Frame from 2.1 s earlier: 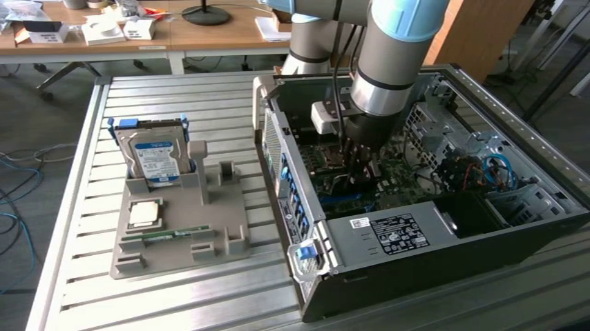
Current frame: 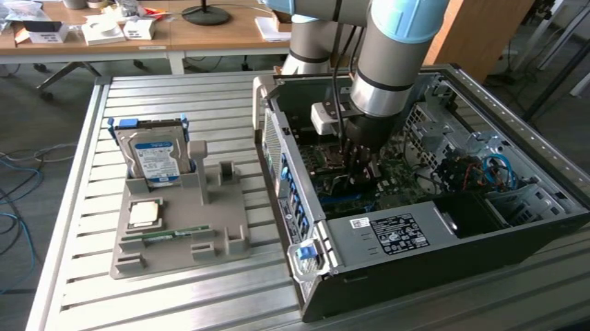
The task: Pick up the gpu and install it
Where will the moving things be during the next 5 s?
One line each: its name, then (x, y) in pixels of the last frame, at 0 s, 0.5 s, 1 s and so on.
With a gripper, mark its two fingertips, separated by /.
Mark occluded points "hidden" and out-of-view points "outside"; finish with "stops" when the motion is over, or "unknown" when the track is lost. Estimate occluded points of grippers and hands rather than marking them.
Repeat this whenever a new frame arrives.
gripper: (348, 178)/(351, 185) (348, 178)/(351, 185) (348, 178)/(351, 185) (348, 178)/(351, 185) (348, 178)/(351, 185) (347, 175)/(353, 188) (348, 170)/(354, 183) (350, 165)/(356, 178) (351, 162)/(357, 175) (352, 158)/(359, 171) (352, 157)/(359, 170)

